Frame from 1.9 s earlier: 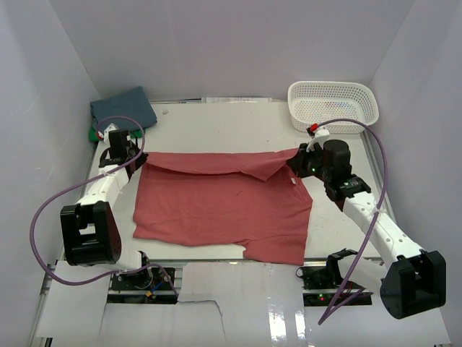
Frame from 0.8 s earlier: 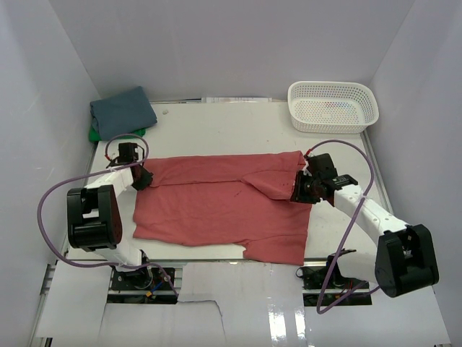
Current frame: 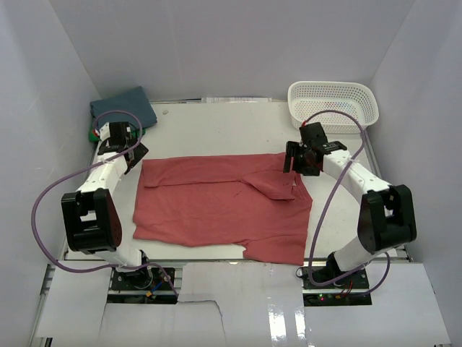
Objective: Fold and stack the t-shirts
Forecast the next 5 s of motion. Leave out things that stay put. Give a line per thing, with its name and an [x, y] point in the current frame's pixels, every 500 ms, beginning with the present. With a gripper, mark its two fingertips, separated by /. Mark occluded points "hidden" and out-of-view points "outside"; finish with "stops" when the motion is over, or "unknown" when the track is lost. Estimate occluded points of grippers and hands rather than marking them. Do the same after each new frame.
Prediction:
red t-shirt: [226, 204] [226, 204] [226, 204] [226, 204] [226, 204] [226, 203] [226, 200] [226, 191] [226, 186] stops
robot's left gripper: [130, 166]/[142, 154] [135, 162]/[147, 151] [139, 160]/[147, 153] [140, 159]/[146, 154] [140, 162]/[148, 155] [145, 160]/[145, 160] [142, 156]/[142, 156] [143, 152]/[143, 152] [136, 149]/[142, 144] [139, 109]/[147, 101] [220, 141]/[229, 137]
robot's right gripper: [285, 171]/[304, 174] [291, 159]/[303, 162] [292, 165]/[292, 165] [292, 164]/[292, 164] [292, 164]/[292, 164] [292, 164]/[292, 164] [294, 164]/[294, 164] [290, 153]/[290, 153] [282, 143]/[295, 146] [288, 134]/[302, 136] [273, 174]/[287, 176]

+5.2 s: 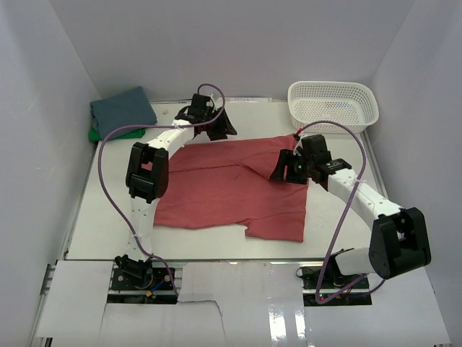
robot's left gripper: [228, 137]/[236, 133] [241, 137]/[249, 133] [243, 149]/[250, 145] [242, 155]/[249, 151] stops
robot's right gripper: [271, 178]/[285, 180] [264, 183]/[276, 188] [263, 179]/[275, 186] [260, 174]/[273, 179] [258, 168]/[271, 173] [250, 158]/[262, 164] [250, 159]/[254, 162] [250, 160]/[253, 167] [246, 156]/[247, 160] [244, 163]/[248, 175] [267, 141]/[283, 145]

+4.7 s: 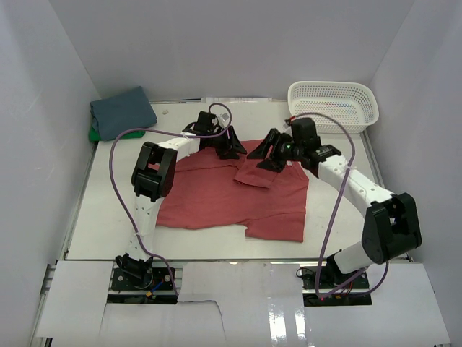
robot's right gripper: [248, 156]/[257, 165] [280, 152]/[294, 155] [286, 154]/[295, 157] [281, 158]/[288, 161] [286, 155]/[286, 155] [293, 151]/[298, 153] [287, 151]/[302, 154] [270, 186]/[283, 187] [269, 194]/[280, 194] [269, 190]/[279, 190] [274, 190]/[274, 190]

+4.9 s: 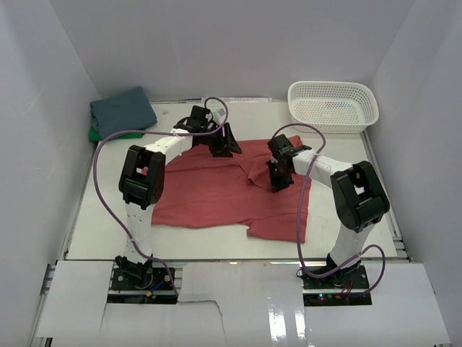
robot's left gripper: [233, 156]/[241, 152] [233, 156]/[241, 152] [233, 156]/[241, 152] [230, 156]/[237, 151] [200, 163]/[206, 156] stops
robot's right gripper: [274, 190]/[275, 190] [279, 185]/[280, 185] [279, 196]/[299, 190] [257, 188]/[266, 182] [240, 190]/[248, 182] [242, 184]/[248, 179] [248, 181]/[254, 176] [247, 183]/[252, 179] [250, 183]/[250, 183] [240, 187]/[240, 187] [234, 190]/[241, 187]

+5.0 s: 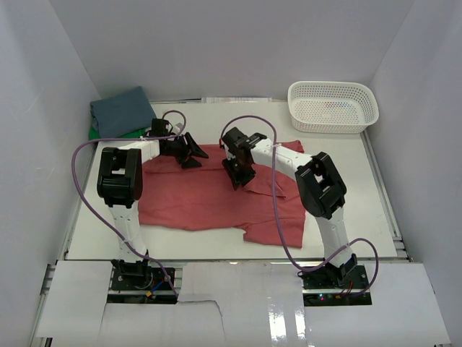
red t-shirt: [226, 189] [226, 189] [227, 189] [225, 185] [225, 175] stops
robot's left gripper: [201, 164]/[208, 156] [173, 150]/[179, 142] [167, 158]/[174, 150] [164, 162]/[172, 155] [164, 151]/[172, 144] [154, 121]/[164, 112] [145, 197]/[153, 184] [131, 204]/[138, 190] [135, 206]/[139, 199] [138, 207]/[142, 198] [143, 203]/[143, 203]
robot's right gripper: [236, 188]/[243, 185] [262, 155]/[279, 152] [270, 158]/[285, 156] [267, 154]/[282, 153] [266, 144]/[282, 143] [268, 117]/[286, 116] [281, 185]/[300, 185] [283, 194]/[302, 193] stops

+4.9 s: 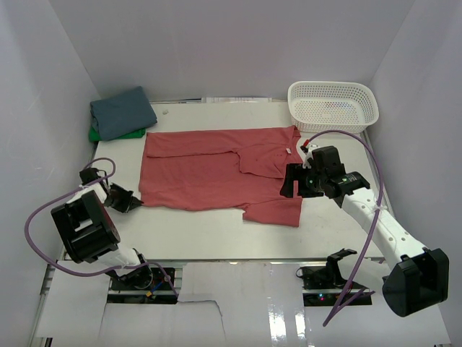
robot's left gripper: [142, 202]/[142, 202] [144, 198]/[144, 198] [136, 185]/[137, 183] [132, 192]/[135, 185] [141, 210]/[144, 204] [142, 212]/[145, 206] [139, 206]/[142, 200] [143, 212]/[145, 207] [144, 212]/[146, 207] [181, 182]/[186, 177] [235, 189]/[240, 187]
robot's right gripper: [281, 192]/[300, 192] [280, 194]/[299, 194] [281, 199]/[299, 199] [281, 201]/[299, 200] [280, 201]/[299, 201] [280, 202]/[299, 201] [280, 202]/[299, 201] [280, 202]/[299, 201] [285, 212]/[305, 214] [282, 219]/[299, 226] [286, 212]/[302, 221]

